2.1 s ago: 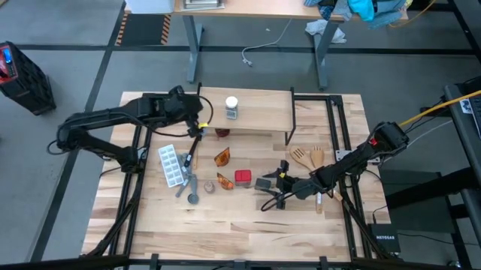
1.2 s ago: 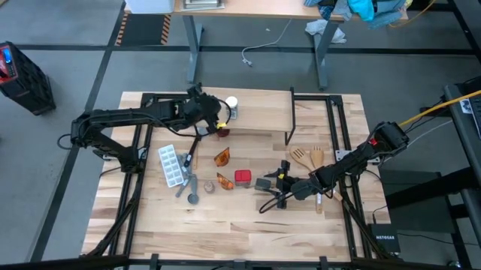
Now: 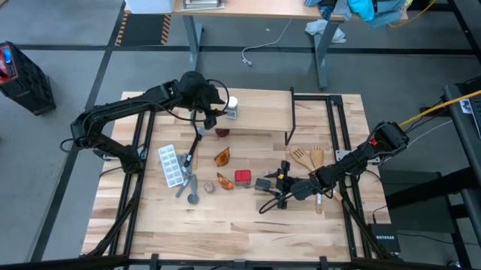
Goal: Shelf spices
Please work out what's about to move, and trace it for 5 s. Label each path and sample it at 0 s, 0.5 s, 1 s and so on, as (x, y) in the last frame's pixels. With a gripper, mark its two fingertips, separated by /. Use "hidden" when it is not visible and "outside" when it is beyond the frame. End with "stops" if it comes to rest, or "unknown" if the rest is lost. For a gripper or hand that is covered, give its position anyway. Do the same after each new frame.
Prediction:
robot's left gripper: (224, 103)/(226, 112) (225, 101)/(227, 110) (225, 100)/(227, 109) (226, 103)/(229, 111) (236, 110)/(237, 119) (237, 112)/(239, 121) (237, 113)/(239, 123) (237, 114)/(240, 124) (237, 111)/(240, 128) (236, 112)/(240, 129) (233, 114)/(239, 129)
robot's right gripper: (263, 189)/(264, 177) (263, 191)/(264, 179) (263, 191)/(264, 179) (259, 189)/(259, 177) (258, 190)/(256, 178) stops

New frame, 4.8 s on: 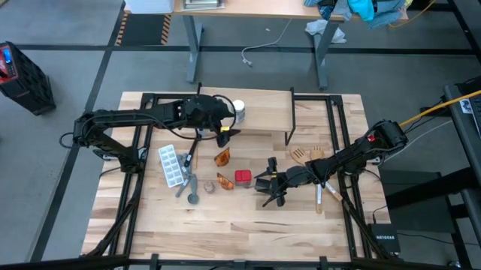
white-capped spice jar: (238, 112) (238, 112) (238, 112) (238, 112) (243, 111) (243, 110) (243, 110) (230, 116) (209, 138) (193, 162) (193, 166)
robot's left gripper: (234, 115)/(239, 130) (228, 115)/(235, 129) (227, 118)/(234, 131) (229, 114)/(236, 127) (235, 112)/(243, 125) (238, 101)/(246, 114) (242, 105)/(247, 113) (237, 107)/(241, 115) (205, 128)/(211, 137) (195, 158)/(200, 165) (198, 163)/(201, 170)
robot's right gripper: (257, 190)/(254, 178) (257, 191)/(255, 179) (258, 191)/(255, 179) (258, 191)/(255, 179) (261, 177)/(261, 164) (265, 173)/(265, 160) (265, 173)/(265, 160) (267, 173)/(267, 161) (266, 173)/(266, 161) (263, 175)/(264, 162) (262, 175)/(262, 162)

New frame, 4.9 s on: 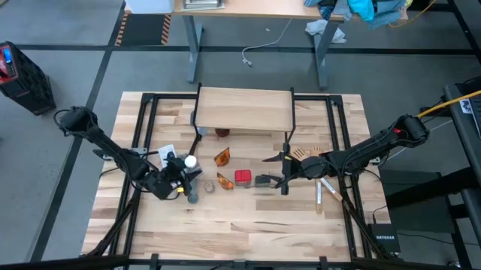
white-capped spice jar: (192, 167) (195, 165) (199, 163) (202, 162) stops
dark green spice tin: (262, 181) (262, 181) (262, 181) (262, 181) (262, 181) (262, 181) (262, 181) (262, 181) (262, 179) (260, 169) (251, 142)
robot's left gripper: (198, 163)/(202, 171) (200, 162)/(203, 169) (205, 162)/(208, 169) (207, 160)/(210, 168) (207, 158)/(213, 170) (209, 149)/(214, 164) (201, 139)/(206, 155) stops
robot's right gripper: (262, 174)/(263, 161) (262, 177)/(262, 163) (262, 179)/(262, 165) (262, 179)/(262, 165) (262, 179)/(262, 165) (265, 179)/(265, 167) (272, 185)/(273, 174) (263, 188)/(264, 177) (258, 182)/(259, 176) (254, 172)/(255, 167) (253, 143)/(254, 138)

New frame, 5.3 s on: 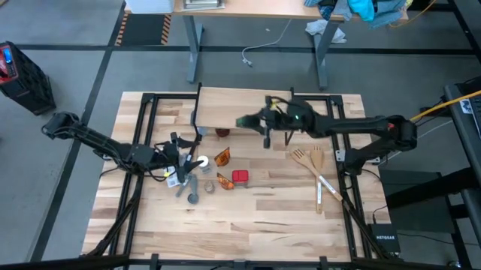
dark green spice tin: (245, 122) (221, 109) (214, 99) stops
robot's left gripper: (200, 144)/(203, 160) (200, 150)/(202, 167) (200, 154)/(202, 171) stops
robot's right gripper: (243, 125)/(243, 119) (218, 110)/(217, 105) (210, 102)/(210, 97) (210, 99)/(211, 92) (210, 99)/(211, 88) (208, 94)/(208, 83) (238, 132)/(235, 122) (252, 172)/(251, 159) (280, 177)/(282, 164) (269, 169)/(272, 157) (258, 174)/(260, 163)

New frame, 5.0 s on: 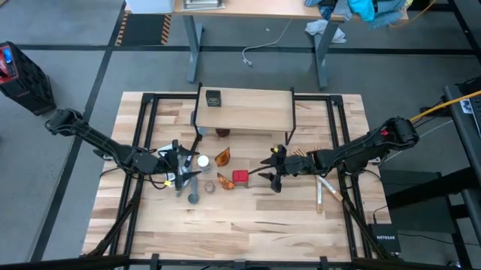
red-lidded spice container: (240, 178) (240, 178) (239, 179) (234, 181) (232, 181) (231, 187) (230, 187) (229, 188) (229, 188) (227, 175) (223, 141)
orange spice packet: (225, 181) (225, 181) (224, 182) (220, 185) (220, 185) (217, 187) stops
robot's right gripper: (258, 174)/(260, 163) (253, 177)/(255, 166) (245, 186)/(246, 175) (239, 184)/(240, 173) (237, 185)/(236, 174) (238, 190)/(236, 179) (235, 189)/(234, 178) (234, 192)/(233, 181) (230, 195)/(227, 186) (228, 188)/(226, 179) (221, 146)/(220, 138)

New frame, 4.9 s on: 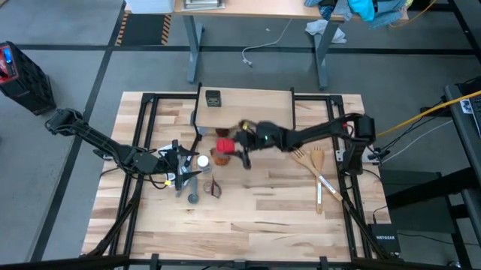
red-lidded spice container: (225, 148) (219, 127) (217, 121) (217, 119) (216, 117) (216, 115) (216, 114) (216, 112) stops
robot's right gripper: (223, 153)/(223, 145) (215, 131)/(214, 122) (216, 124)/(215, 115) (215, 122)/(215, 114) (215, 121)/(215, 107) (214, 116)/(215, 105) (214, 116)/(215, 105) (215, 116)/(216, 104) (214, 111)/(217, 97) (213, 110)/(216, 96) (228, 126)/(228, 111)

